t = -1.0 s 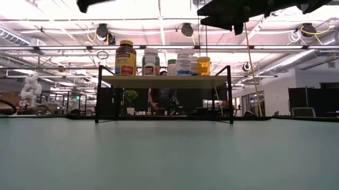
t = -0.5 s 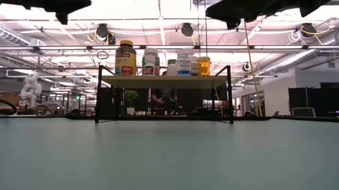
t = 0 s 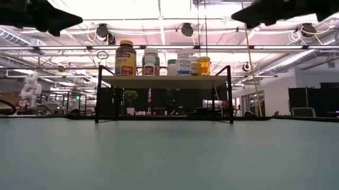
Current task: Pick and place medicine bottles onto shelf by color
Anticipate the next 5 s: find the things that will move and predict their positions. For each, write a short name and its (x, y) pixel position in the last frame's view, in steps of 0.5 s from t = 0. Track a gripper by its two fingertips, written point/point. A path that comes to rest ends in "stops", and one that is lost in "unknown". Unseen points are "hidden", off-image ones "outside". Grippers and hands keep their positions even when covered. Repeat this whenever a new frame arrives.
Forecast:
robot's left gripper: (83, 20)/(83, 19) (81, 32)/(80, 31) (80, 30)/(80, 30) (81, 36)/(80, 36) (78, 35)/(78, 35) (79, 33)/(79, 33) (78, 31)/(77, 31) (82, 43)/(81, 43) (80, 46)/(80, 46) (78, 47)/(78, 47) (83, 46)/(82, 46)
robot's right gripper: (232, 14)/(231, 14) (249, 12)/(249, 12) (252, 27)/(252, 27) (260, 29)/(260, 29) (257, 29)/(257, 29) (263, 27)/(263, 27) (269, 38)/(269, 38) (274, 44)/(274, 44) (276, 52)/(276, 52) (292, 43)/(292, 43) (277, 46)/(277, 46)

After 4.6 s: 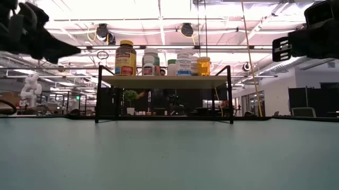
robot's right gripper: (292, 42)/(292, 42) (277, 48)/(277, 48) (274, 52)/(274, 52) (270, 53)/(270, 53) stops

